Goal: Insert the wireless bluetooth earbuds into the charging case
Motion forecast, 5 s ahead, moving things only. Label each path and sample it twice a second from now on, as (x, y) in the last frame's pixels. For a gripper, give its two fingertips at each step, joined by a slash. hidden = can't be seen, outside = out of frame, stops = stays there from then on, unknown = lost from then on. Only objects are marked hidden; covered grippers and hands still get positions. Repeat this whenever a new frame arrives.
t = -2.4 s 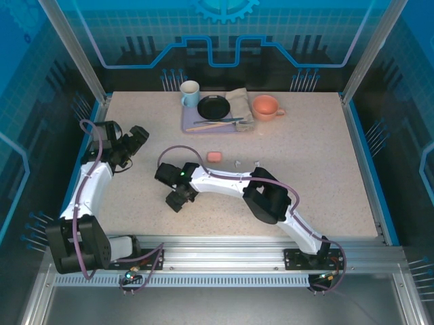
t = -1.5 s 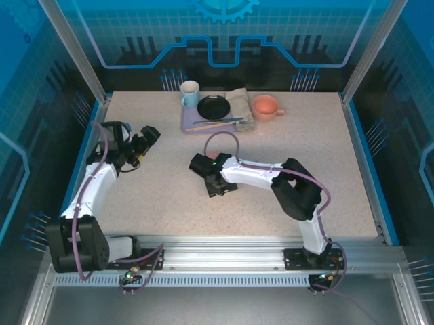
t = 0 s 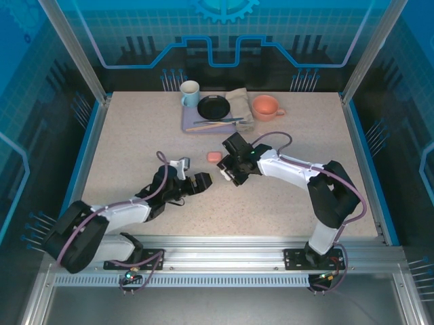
white charging case: (227, 174) (224, 171) (223, 170) (222, 169) (221, 159) (222, 157) (224, 158) (224, 155) (222, 152) (224, 148) (224, 147)
robot's left gripper: (200, 182)/(212, 178) (213, 175)/(222, 173) (218, 172)/(226, 170) (222, 170)/(225, 169) (221, 164)/(223, 164) (224, 157)/(226, 157) (224, 160)/(226, 161) (222, 158)/(224, 158) (222, 155)/(223, 156) (223, 152)/(225, 153) (224, 151)/(226, 152)
robot's right gripper: (222, 169)/(231, 179) (219, 164)/(227, 175) (218, 164)/(225, 174) (218, 161)/(227, 174) (242, 137)/(252, 152) (231, 147)/(241, 149) (227, 152)/(236, 152) (239, 154)/(248, 156) (237, 155)/(242, 155) (233, 154)/(236, 154) (230, 152)/(233, 152)

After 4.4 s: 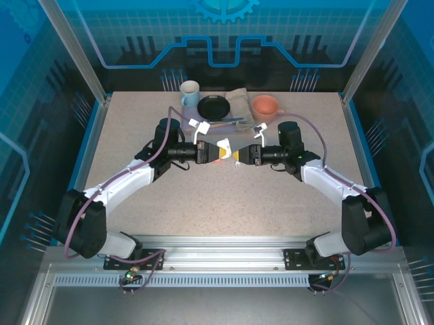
white charging case: (224, 148) (224, 147) (224, 147) (225, 143) (228, 148) (228, 155) (225, 160) stops
robot's left gripper: (223, 152)/(225, 152) (224, 152)/(225, 152) (224, 151)/(226, 152) (221, 147)/(227, 150) (217, 149)/(223, 152) (218, 157)/(224, 159) (218, 164)/(223, 164) (221, 164)/(225, 163) stops
robot's right gripper: (234, 156)/(237, 156) (231, 153)/(234, 153) (229, 151)/(230, 150) (231, 144)/(231, 144) (236, 150)/(236, 150) (234, 161)/(234, 161) (235, 161)/(235, 161) (230, 155)/(230, 155) stops

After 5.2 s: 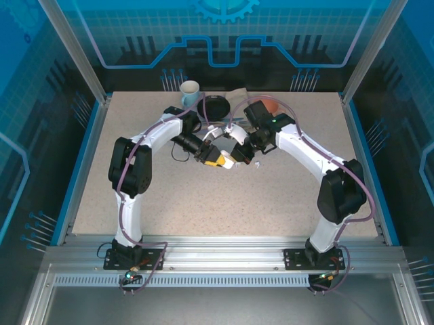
white charging case: (227, 160) (224, 160) (221, 153) (218, 150) (215, 157) stops
white earbud: (237, 164) (237, 164) (237, 164) (237, 164) (237, 164) (237, 164) (237, 164) (237, 164) (237, 164) (239, 161) (243, 152)
robot's left gripper: (222, 165)/(224, 164) (219, 166)/(221, 166) (215, 154)/(218, 156) (217, 156)/(220, 159) (214, 162)/(216, 166) stops
robot's right gripper: (232, 157)/(232, 157) (251, 131)/(258, 127) (260, 138)/(269, 139) (243, 158)/(254, 161) (238, 158)/(249, 162) (238, 157)/(249, 161) (236, 159)/(246, 163) (236, 161)/(244, 165) (237, 162)/(242, 164) (238, 161)/(242, 163) (243, 147)/(248, 149)

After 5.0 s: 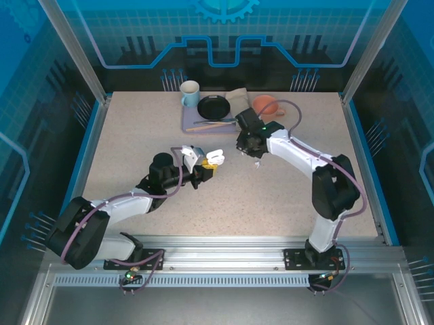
white charging case: (215, 158) (218, 150) (222, 140) (223, 138) (225, 136) stops
white earbud: (243, 152) hidden hidden hidden hidden hidden hidden hidden (222, 137) stops
robot's left gripper: (214, 162)/(216, 166) (217, 154)/(219, 158) (222, 145)/(224, 149) (225, 141)/(228, 145) stops
robot's right gripper: (243, 147)/(248, 149) (246, 126)/(251, 128) (226, 127)/(230, 128) (221, 132)/(225, 131) (227, 127)/(231, 127) (225, 129)/(228, 129) (224, 129)/(227, 129) (224, 133)/(230, 133) (234, 125)/(246, 128) (229, 125)/(235, 128) (224, 138)/(227, 139)

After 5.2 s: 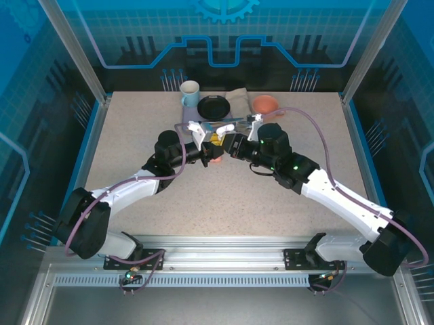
white charging case: (226, 133) (226, 133) (226, 133) (224, 136) (219, 139) stops
white earbud: (222, 135) (222, 136) (222, 137) (220, 139) (215, 144) stops
robot's left gripper: (225, 138)/(228, 142) (225, 139)/(228, 143) (225, 139)/(228, 143) (223, 144)/(225, 148) (217, 146)/(220, 150) stops
robot's right gripper: (222, 139)/(225, 140) (216, 133)/(219, 134) (230, 124)/(232, 125) (254, 134)/(267, 140) (252, 159)/(267, 159) (252, 162)/(262, 161) (252, 164)/(262, 163) (253, 163)/(260, 163) (257, 163)/(263, 163) (260, 150)/(265, 150) (255, 125)/(261, 126)

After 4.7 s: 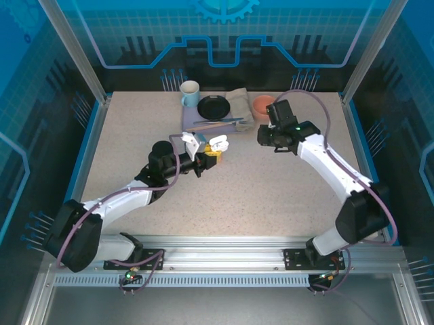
white charging case: (219, 144) (221, 139) (222, 139) (222, 139) (222, 139) (222, 140) (222, 140) (222, 140) (224, 140) (227, 141) (231, 142)
white earbud: (215, 148) (217, 143) (218, 143) (218, 143) (218, 143) (218, 144) (218, 144) (218, 144) (220, 143) (223, 143) (224, 143)
robot's left gripper: (218, 149)/(220, 152) (220, 144)/(223, 148) (221, 144)/(224, 148) (222, 144)/(224, 148) (222, 144)/(224, 148) (222, 145)/(224, 149) (222, 146)/(224, 149) (222, 145)/(224, 149) (222, 146)/(224, 149) (227, 145)/(229, 149) (229, 146)/(231, 150)
robot's right gripper: (262, 136)/(268, 137) (244, 123)/(250, 122) (226, 127)/(232, 124) (227, 131)/(232, 128) (226, 133)/(231, 130) (227, 135)/(231, 132) (224, 139)/(231, 133) (221, 135)/(234, 126) (239, 118)/(253, 115) (226, 123)/(238, 124) (218, 128)/(226, 129)

